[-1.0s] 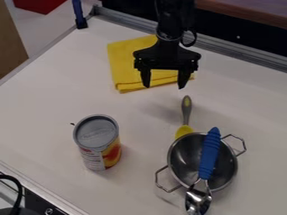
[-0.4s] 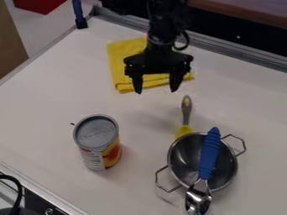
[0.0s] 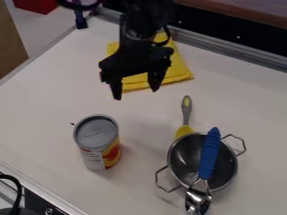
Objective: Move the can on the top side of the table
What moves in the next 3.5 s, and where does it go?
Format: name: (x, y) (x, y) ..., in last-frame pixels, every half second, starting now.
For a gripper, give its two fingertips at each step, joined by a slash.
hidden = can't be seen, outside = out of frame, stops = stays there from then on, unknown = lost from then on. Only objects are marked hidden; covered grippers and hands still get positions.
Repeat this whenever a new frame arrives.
tin can with peach label: (98, 142) (98, 142) (98, 142) (99, 141) (102, 122) (98, 96) (88, 84) (79, 77)
black robot gripper: (117, 100)/(154, 91) (79, 143)/(122, 134) (77, 159)/(119, 149) (85, 167)/(125, 156) (93, 145)/(129, 134) (94, 117)/(124, 105) (87, 100)/(113, 87) (78, 88)/(104, 75)

